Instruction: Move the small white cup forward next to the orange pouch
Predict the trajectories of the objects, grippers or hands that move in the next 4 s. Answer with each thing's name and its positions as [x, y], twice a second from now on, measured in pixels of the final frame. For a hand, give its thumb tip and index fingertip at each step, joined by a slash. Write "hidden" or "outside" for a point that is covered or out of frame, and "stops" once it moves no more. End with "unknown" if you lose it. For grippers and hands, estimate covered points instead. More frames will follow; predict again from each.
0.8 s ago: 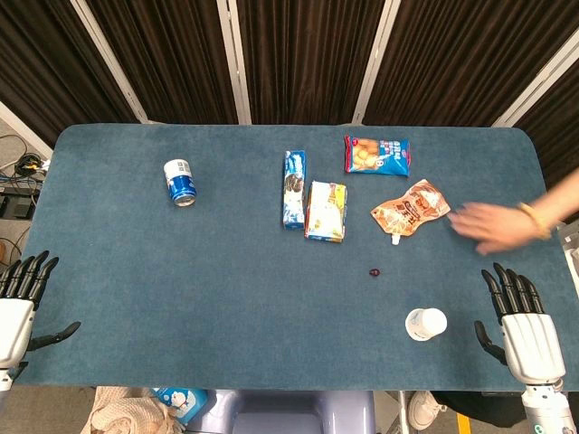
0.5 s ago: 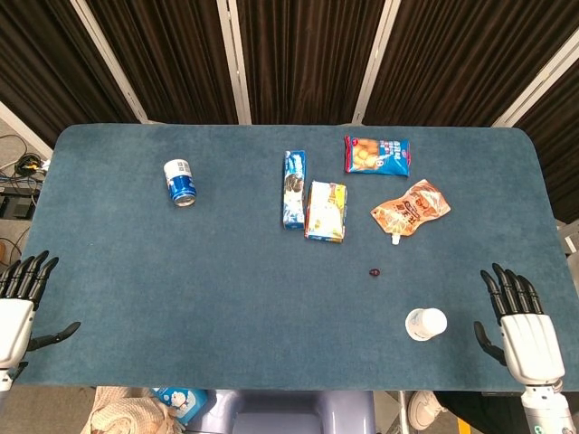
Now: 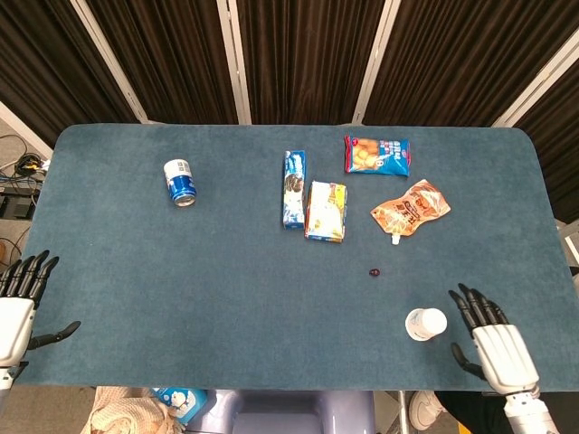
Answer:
small white cup: [425, 324] [425, 324] [427, 327] [424, 326] [410, 299] [397, 282] [386, 272] stops
left robot hand: [80, 323]/[58, 258] [81, 324]/[61, 259] [84, 323]/[65, 258] stops
right robot hand: [453, 344]/[451, 291] [439, 352]/[430, 301] [434, 345]/[426, 309] [431, 339]/[425, 308] [418, 312]/[413, 283] [404, 295]/[399, 267] [391, 283]/[388, 256] [394, 289]/[391, 249] [434, 312]/[432, 260]

